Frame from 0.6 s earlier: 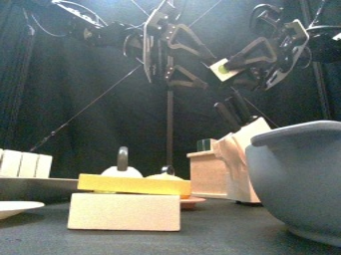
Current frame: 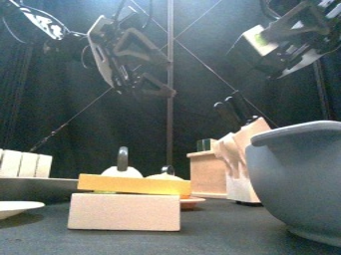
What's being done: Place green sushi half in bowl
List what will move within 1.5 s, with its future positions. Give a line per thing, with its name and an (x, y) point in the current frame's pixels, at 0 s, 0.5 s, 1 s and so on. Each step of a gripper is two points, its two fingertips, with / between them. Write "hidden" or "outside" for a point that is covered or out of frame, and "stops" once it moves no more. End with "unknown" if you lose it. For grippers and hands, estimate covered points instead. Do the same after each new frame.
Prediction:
green sushi half: (251, 49) (269, 70) (293, 108) hidden
left gripper: (169, 63)/(175, 94) (152, 60)/(166, 92) stops
right gripper: (262, 37)/(250, 60) (290, 52)/(258, 79) (326, 92)/(263, 118) (325, 85)/(252, 131)

